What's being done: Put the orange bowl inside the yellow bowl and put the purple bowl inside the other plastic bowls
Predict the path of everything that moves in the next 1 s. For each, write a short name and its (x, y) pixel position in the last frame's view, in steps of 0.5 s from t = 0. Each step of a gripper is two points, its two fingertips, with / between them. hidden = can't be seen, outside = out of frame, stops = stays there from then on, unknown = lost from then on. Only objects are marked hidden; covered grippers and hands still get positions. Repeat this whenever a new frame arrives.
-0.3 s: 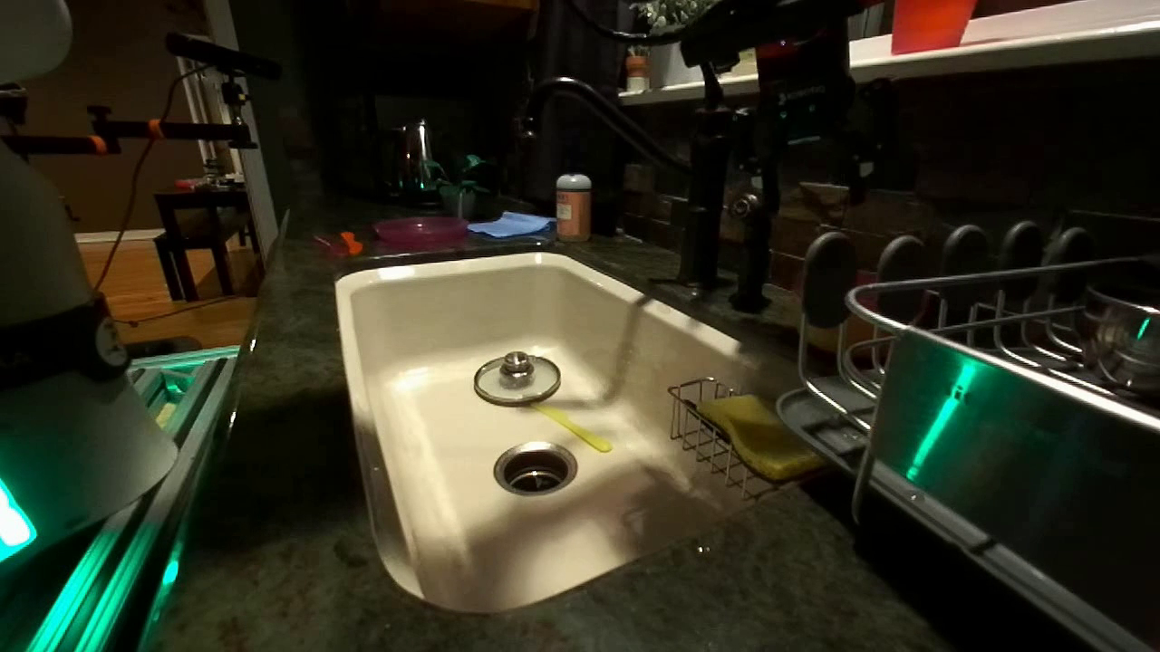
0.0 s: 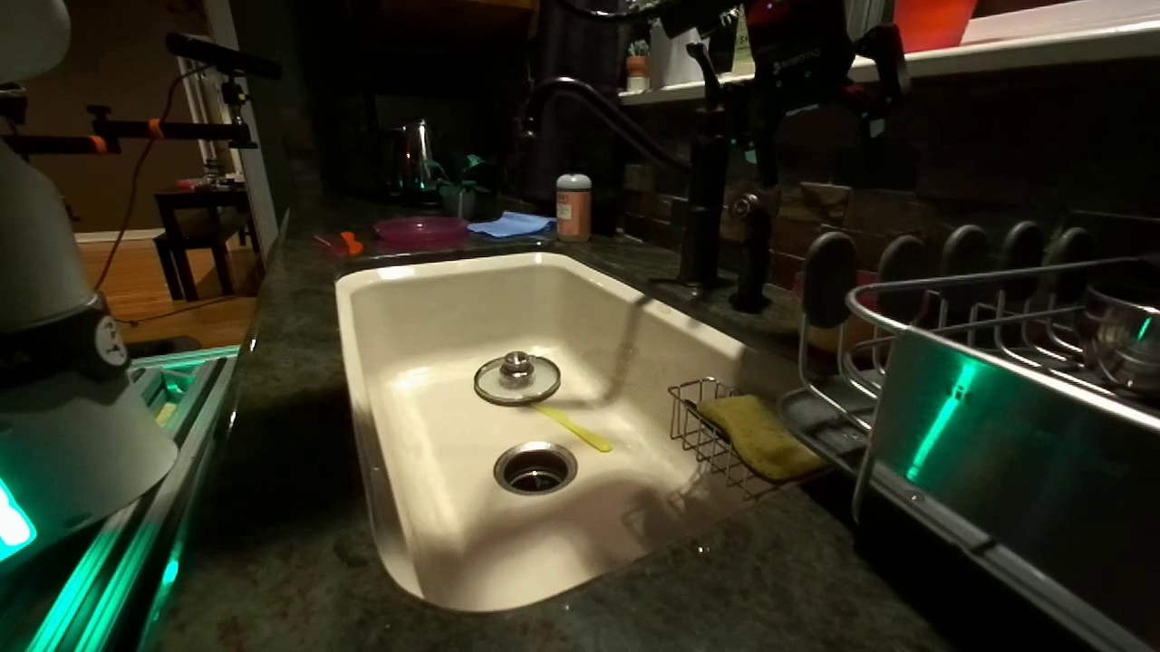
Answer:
black robot gripper: (761, 167)/(874, 138) (760, 127)/(851, 97) (734, 76)/(816, 33)

